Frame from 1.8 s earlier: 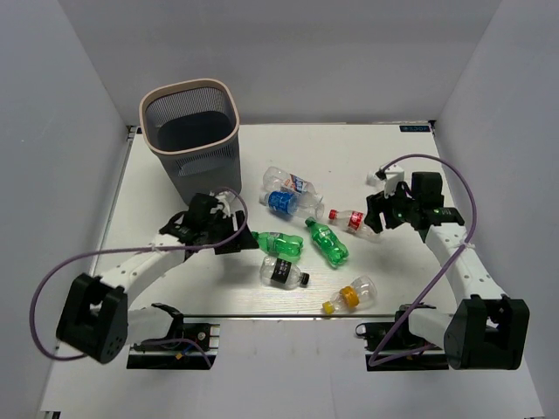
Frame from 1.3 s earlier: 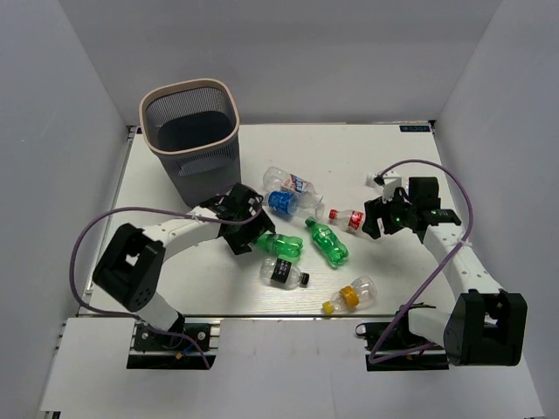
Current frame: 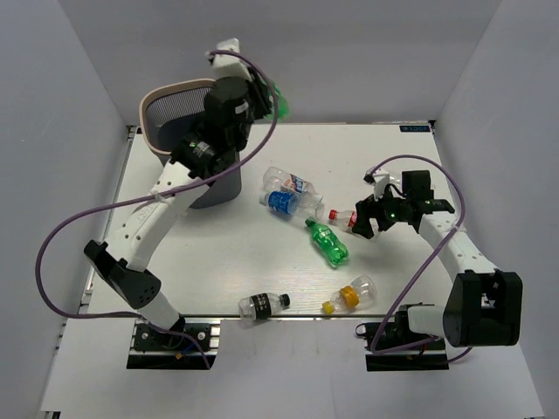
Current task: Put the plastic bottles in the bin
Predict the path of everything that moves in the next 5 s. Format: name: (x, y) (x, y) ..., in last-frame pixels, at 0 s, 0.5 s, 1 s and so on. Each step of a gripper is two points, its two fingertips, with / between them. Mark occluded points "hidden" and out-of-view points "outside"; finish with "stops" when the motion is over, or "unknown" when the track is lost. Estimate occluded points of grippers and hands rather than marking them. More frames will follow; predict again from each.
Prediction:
green plastic bottle: (266, 99) (207, 154) hidden (203, 166) (203, 166) (203, 166) (203, 166) (205, 164) (205, 164) (205, 164) hidden
red-capped cola bottle: (356, 223) (356, 223) (356, 224) (352, 194) (295, 84) (241, 97) (211, 109) (202, 156) (201, 163) (201, 163) hidden
robot's left gripper: (251, 89)/(264, 86) (155, 90)/(189, 72) (230, 126)/(261, 136) (265, 235)/(287, 250) (266, 266)/(286, 287) (262, 278)/(285, 298) (261, 280)/(285, 300) (261, 282)/(284, 304) (249, 297)/(267, 318) (298, 237)/(315, 250) (215, 92)/(241, 88)
robot's right gripper: (353, 229)/(371, 216) (356, 230)/(375, 217) (356, 231)/(371, 213) (358, 222)/(365, 210) (289, 102)/(295, 86) (223, 116)/(225, 101) (201, 117)/(207, 97) (222, 97)/(229, 83) (356, 108)/(364, 103) (375, 167)/(382, 156) (370, 246)/(370, 227)

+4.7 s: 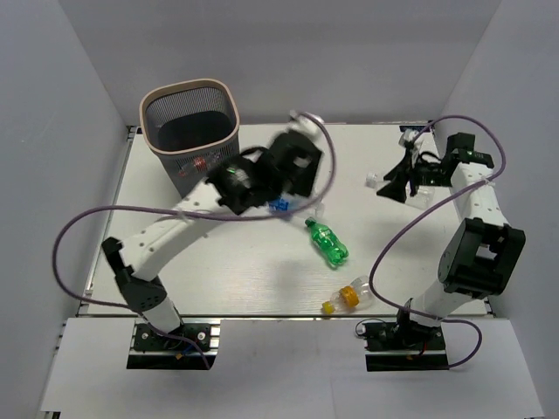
yellow-capped orange-label bottle: (352, 296) (352, 296) (352, 296) (350, 285) (333, 216) (272, 119) (207, 111) (197, 164) stops
robot's left gripper: (288, 171)/(310, 179) (185, 83)/(214, 76) (209, 85)/(244, 89) (242, 197)/(267, 207) (242, 231)/(267, 239) (245, 245)/(269, 252) (247, 252)/(271, 259) (255, 247)/(279, 253) (281, 212)/(303, 227) (289, 219)/(316, 206) (288, 213)/(307, 193)
robot's right gripper: (376, 192)/(383, 178) (368, 260)/(366, 236) (367, 292)/(356, 266) (364, 301)/(354, 280) (350, 225)/(348, 199) (274, 124)/(281, 98) (199, 113)/(206, 84) (207, 92)/(211, 83) (338, 136)/(358, 120) (352, 188)/(367, 178) (355, 207)/(371, 198)

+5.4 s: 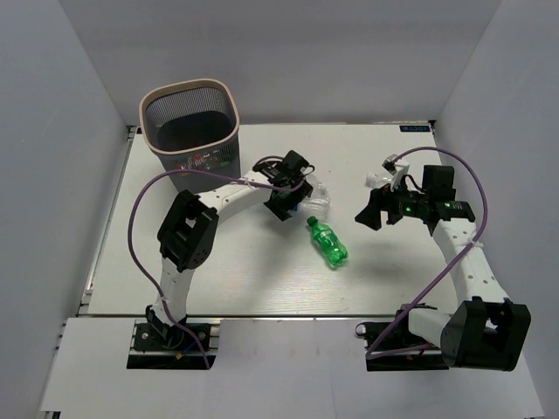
blue-label clear bottle: (299, 205) (295, 202) (292, 202) (292, 206) (293, 205) (291, 200) (290, 198) (290, 196) (288, 197) (284, 204) (271, 204)
robot's left gripper: (290, 215)/(307, 197) (282, 228)/(298, 212) (290, 199)/(308, 176) (295, 203)/(312, 181) (283, 221)/(300, 200) (287, 217)/(303, 196) (290, 208)/(306, 185) (290, 203)/(303, 180) (284, 205)/(295, 182) (279, 211)/(290, 194) (276, 221)/(294, 213)
robot's right gripper: (355, 217)/(373, 206) (355, 217)/(372, 206) (354, 221)/(371, 210) (354, 224)/(370, 213) (354, 225)/(370, 215) (354, 233)/(371, 222) (354, 237)/(371, 226) (354, 238)/(371, 227) (355, 238)/(371, 227) (354, 240)/(370, 228) (357, 219)/(375, 207)

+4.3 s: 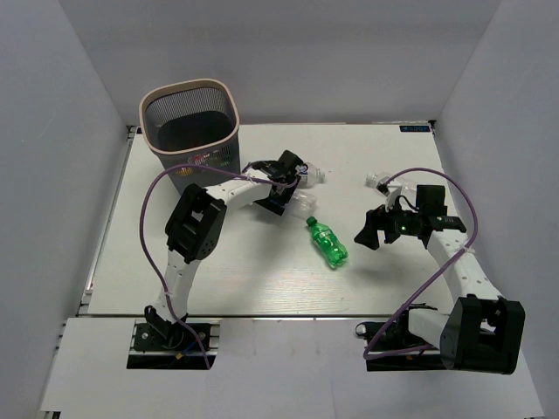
blue-label clear bottle: (286, 199) (280, 215) (252, 178) (224, 139) (199, 111) (203, 133) (206, 148) (207, 154) stops
unlabelled clear bottle: (402, 189) (402, 189) (402, 189) (402, 189) (402, 189) (402, 187) (402, 185) (367, 166) (302, 132) (236, 99) (209, 96)
robot's left gripper: (282, 208)/(293, 187) (273, 220)/(288, 207) (295, 183)/(316, 183) (240, 95)/(265, 90) (164, 90)/(194, 74) (213, 100)/(243, 102) (249, 188)/(272, 194) (261, 213)/(281, 220) (252, 246)/(271, 252) (250, 253)/(269, 257) (262, 243)/(278, 248)
robot's right gripper: (355, 238)/(371, 227) (353, 235)/(369, 223) (378, 174)/(400, 170) (393, 173)/(415, 170) (394, 186)/(416, 178) (398, 183)/(415, 170) (395, 195)/(405, 185) (354, 158)/(358, 148) (263, 73)/(269, 58) (206, 91)/(211, 79) (200, 99)/(211, 80)

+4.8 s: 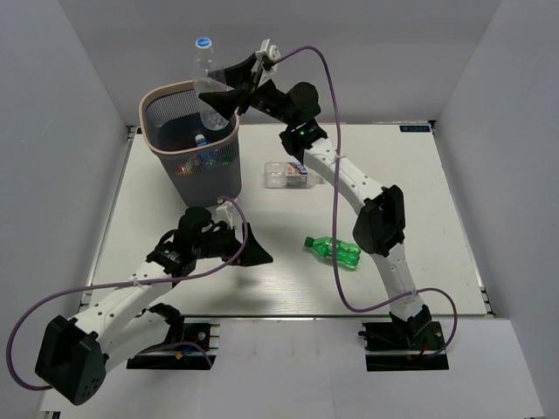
unlabelled clear bottle: (211, 86) (207, 114) (203, 142) (201, 161) stops
green plastic bottle: (335, 251) (335, 251) (335, 252) (332, 241) (322, 190) (285, 131) (210, 93) (183, 134) (177, 138) stops
clear bottle with blue, white and orange label: (293, 175) (293, 175) (293, 175) (293, 175) (293, 175) (293, 175) (293, 175) (293, 175) (293, 175) (287, 139) (279, 100)
robot's left gripper: (256, 257)/(272, 259) (275, 223)/(290, 232) (313, 226)/(320, 246) (329, 237)/(331, 263) (327, 238)/(331, 254) (269, 111)/(289, 117) (192, 98)/(225, 91) (232, 117)/(260, 126) (228, 195)/(250, 206) (226, 217)/(248, 224) (226, 238)/(247, 243)
robot's right gripper: (199, 94)/(208, 74) (210, 93)/(221, 75) (373, 121)/(386, 116) (380, 195)/(391, 187) (383, 195)/(391, 187) (393, 176)/(401, 172) (370, 174)/(384, 160) (323, 157)/(327, 133) (302, 178)/(301, 155) (298, 184)/(298, 170) (289, 142)/(294, 123)

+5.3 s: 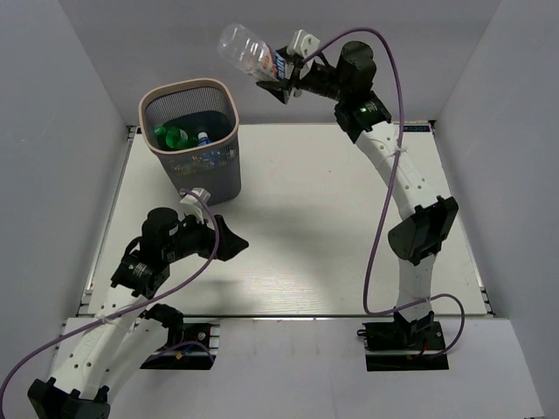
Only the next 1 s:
clear bottle with blue, white and orange label: (257, 57) (200, 88) (192, 135)
robot's right gripper: (256, 82)/(266, 56) (196, 112)/(204, 90) (181, 115)/(194, 86)

